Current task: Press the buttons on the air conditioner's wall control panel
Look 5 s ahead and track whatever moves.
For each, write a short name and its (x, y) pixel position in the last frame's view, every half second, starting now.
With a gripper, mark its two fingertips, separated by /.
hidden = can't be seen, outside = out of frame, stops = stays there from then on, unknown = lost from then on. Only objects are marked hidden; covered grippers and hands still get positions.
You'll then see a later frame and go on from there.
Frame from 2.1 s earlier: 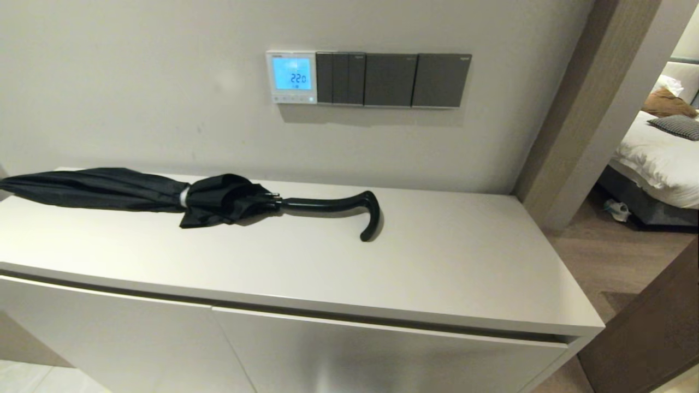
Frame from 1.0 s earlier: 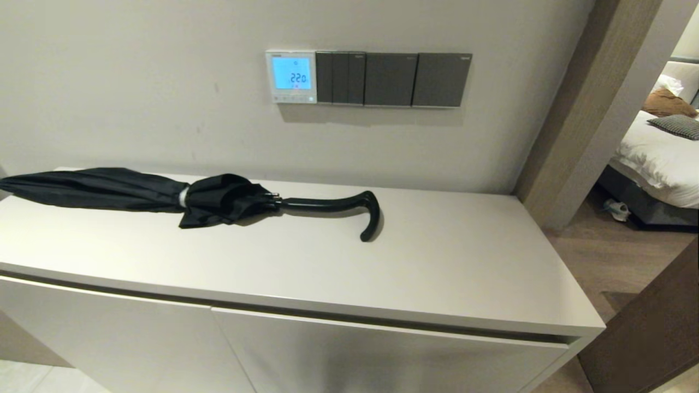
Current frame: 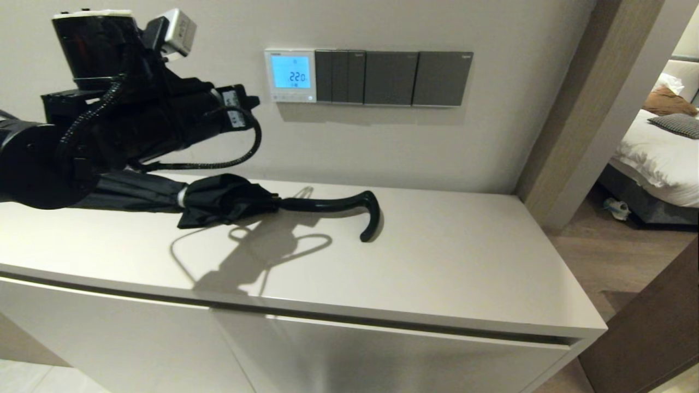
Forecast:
robot's left gripper: (253, 99)/(254, 99) (277, 101)/(278, 101) (311, 104)/(312, 104) (319, 112)/(320, 112) (316, 111)/(317, 111) (311, 104)/(312, 104) (311, 104)/(312, 104) (308, 103)/(309, 103) (305, 103)/(306, 102) (310, 102)/(311, 102) (311, 100)/(312, 99)

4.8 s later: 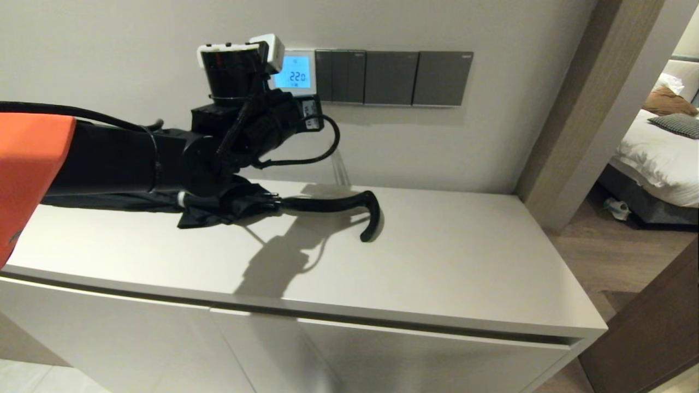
robot's left gripper: (311, 101)/(312, 101) (313, 100)/(314, 100) (309, 101)/(310, 101) (305, 100)/(306, 100) (302, 93)/(303, 93) (288, 82)/(289, 82) (231, 81)/(233, 81) (101, 132)/(102, 132) outside outside outside

